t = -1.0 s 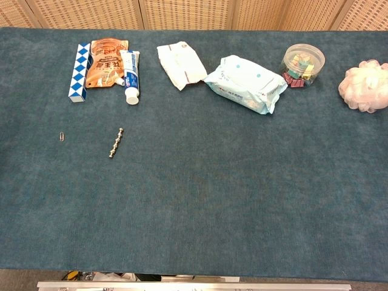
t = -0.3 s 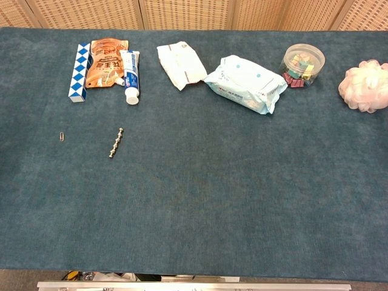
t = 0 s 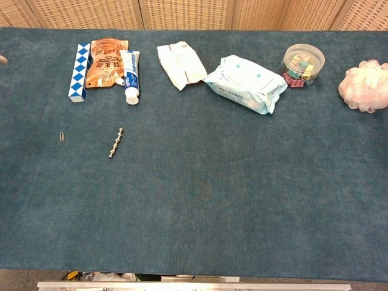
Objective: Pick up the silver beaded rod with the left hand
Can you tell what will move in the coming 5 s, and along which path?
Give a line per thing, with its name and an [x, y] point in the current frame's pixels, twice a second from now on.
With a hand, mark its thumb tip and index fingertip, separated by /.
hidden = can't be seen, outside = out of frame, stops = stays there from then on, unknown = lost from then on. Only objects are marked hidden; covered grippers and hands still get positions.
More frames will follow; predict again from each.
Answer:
silver beaded rod: [116, 142] [116, 142] [116, 142] [116, 142] [115, 142] [113, 137] [110, 128] stops
left hand: [0, 85]/[7, 62] [45, 113]/[66, 107] [91, 125]/[110, 124] [101, 141]/[117, 141] [101, 151]/[115, 151] [94, 144]/[106, 145] [88, 131]/[101, 131] [92, 124]/[101, 118] [99, 124]/[104, 116] [102, 125]/[105, 118] [102, 127]/[104, 120]

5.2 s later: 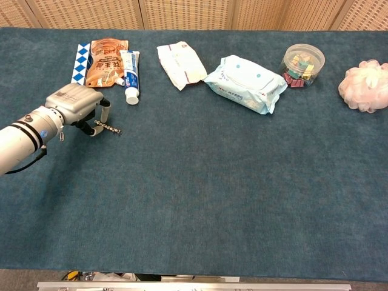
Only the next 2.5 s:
silver beaded rod: [108, 127] [107, 126] [107, 123] [101, 117] [80, 111] [58, 113]
left hand: [102, 128]/[103, 122] [102, 129]/[102, 123] [103, 128]/[100, 122] [97, 121]/[94, 116] [76, 116]/[72, 111] [53, 118]/[49, 113]

